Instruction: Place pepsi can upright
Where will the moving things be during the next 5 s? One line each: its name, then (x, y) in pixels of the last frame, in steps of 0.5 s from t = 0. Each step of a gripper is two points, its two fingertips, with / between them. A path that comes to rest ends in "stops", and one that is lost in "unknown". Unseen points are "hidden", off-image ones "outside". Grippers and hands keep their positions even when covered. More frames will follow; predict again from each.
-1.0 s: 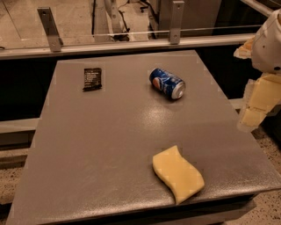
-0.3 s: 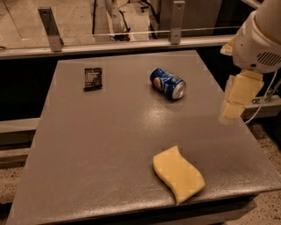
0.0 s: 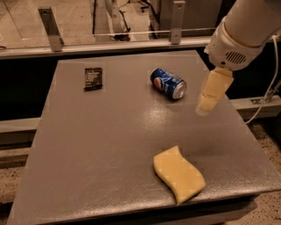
blue pepsi can: (168, 83) (168, 83) (168, 83) (168, 83) (168, 83) (168, 83) (170, 83) (169, 80) (165, 76) (168, 74) (174, 75)
robot gripper with yellow fingers: (201, 112)/(205, 51) (174, 107)/(188, 53) (156, 102)/(175, 54) (144, 97)/(166, 57) (142, 95)/(166, 60) (145, 92)/(166, 63) (152, 85)/(164, 69) (151, 78)/(162, 64) (147, 73)/(158, 59) (153, 68)/(162, 55) (163, 68)/(169, 54)

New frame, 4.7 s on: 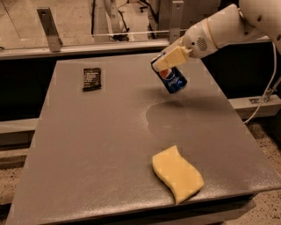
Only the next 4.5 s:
blue pepsi can: (169, 73) (176, 76) (184, 78) (189, 80) (189, 81) (185, 85) (184, 89) (187, 92) stops
robot gripper with yellow fingers: (155, 67)/(163, 53) (167, 68)/(172, 54) (179, 70)/(180, 55) (187, 72)/(187, 56) (189, 77)/(188, 58) (184, 82)/(183, 62) (182, 87)/(181, 66) (189, 96)/(185, 67) (209, 104)/(199, 60) (223, 108)/(210, 57)

